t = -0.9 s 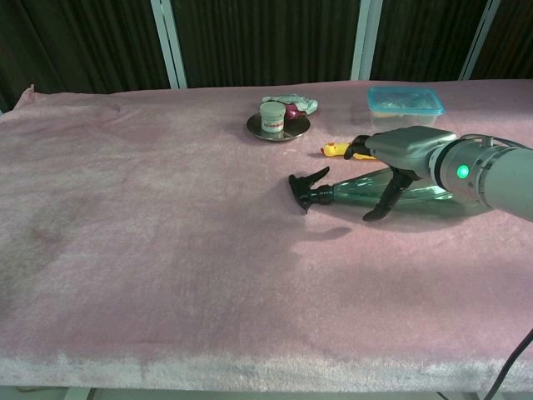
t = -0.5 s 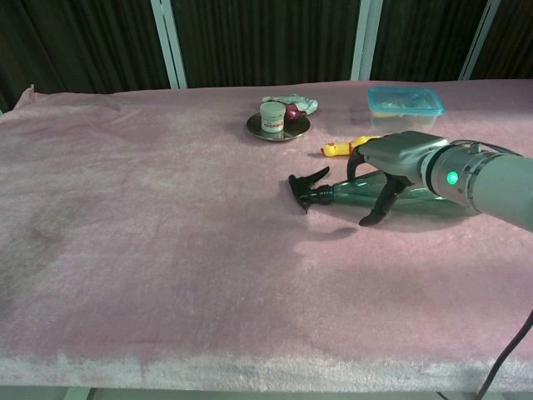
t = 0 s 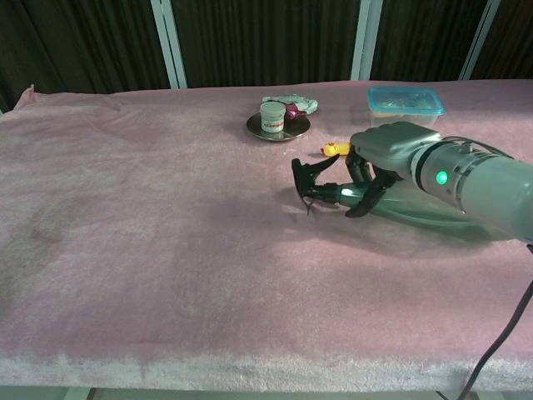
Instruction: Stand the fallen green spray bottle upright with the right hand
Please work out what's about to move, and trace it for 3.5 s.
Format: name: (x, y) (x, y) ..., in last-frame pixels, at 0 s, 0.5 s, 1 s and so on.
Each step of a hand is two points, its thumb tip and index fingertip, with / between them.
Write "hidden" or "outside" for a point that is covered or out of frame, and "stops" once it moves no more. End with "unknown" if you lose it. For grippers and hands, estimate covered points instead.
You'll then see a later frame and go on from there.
green translucent spray bottle: (411, 198) (401, 145) (390, 111) (385, 135) (397, 142) (409, 137) (420, 136) (432, 140)
five-fingered robot hand: (347, 214)/(356, 182) (324, 126)/(343, 92) (346, 47)/(372, 12) (347, 82)/(376, 48) (360, 102)/(387, 57) (389, 114)/(413, 39) (419, 123)/(438, 32) (469, 139)/(480, 30)

